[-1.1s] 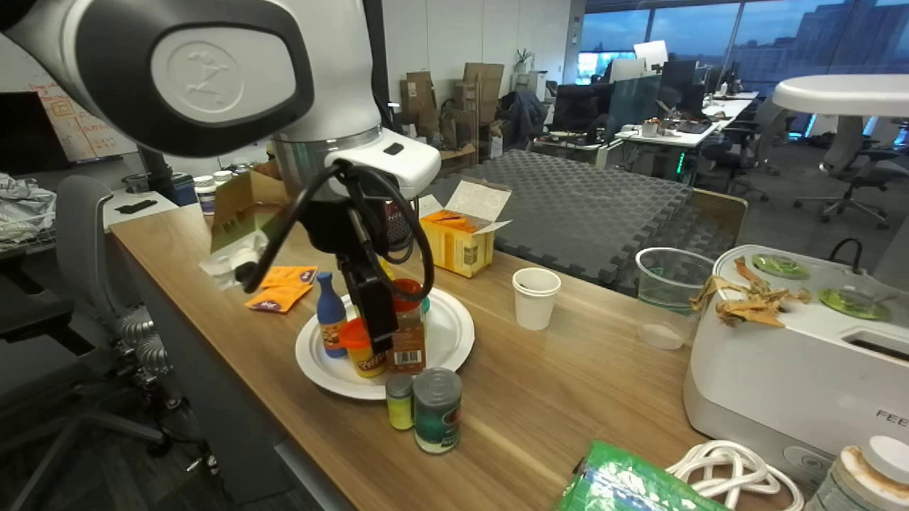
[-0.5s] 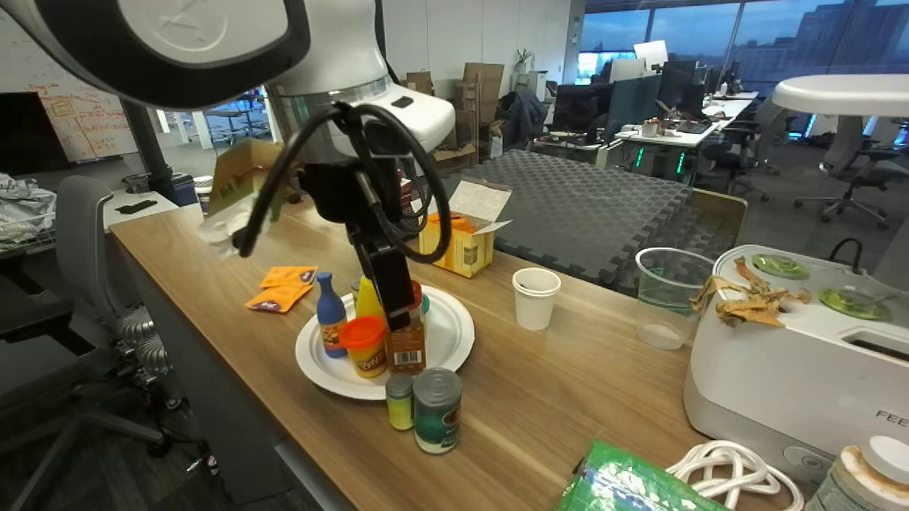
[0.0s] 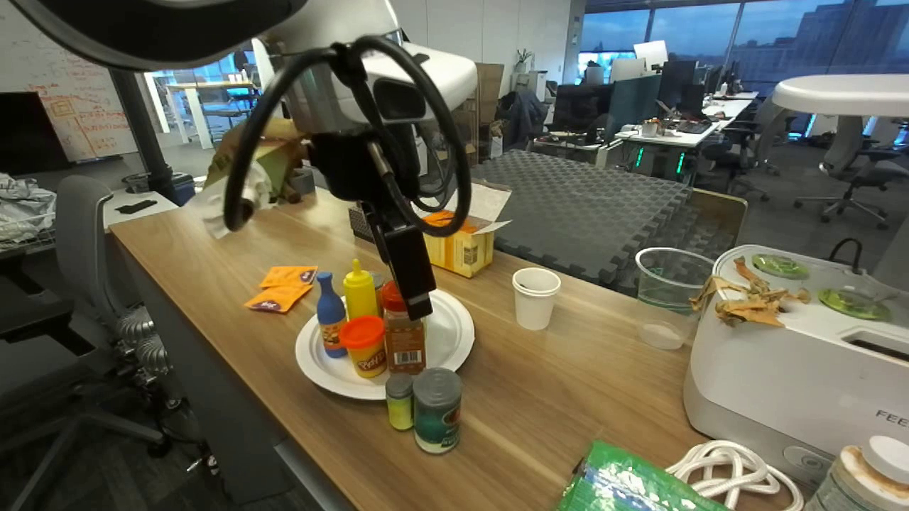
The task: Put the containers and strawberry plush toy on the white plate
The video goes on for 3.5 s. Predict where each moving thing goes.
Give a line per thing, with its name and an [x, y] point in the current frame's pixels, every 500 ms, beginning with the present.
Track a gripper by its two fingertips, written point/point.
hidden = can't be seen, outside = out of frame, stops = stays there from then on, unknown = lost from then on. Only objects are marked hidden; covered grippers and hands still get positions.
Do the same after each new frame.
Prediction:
gripper: [420, 313]/[396, 263] [420, 356]/[409, 293] [417, 374]/[417, 304] [297, 303]/[321, 245] [239, 284]/[274, 230] stops

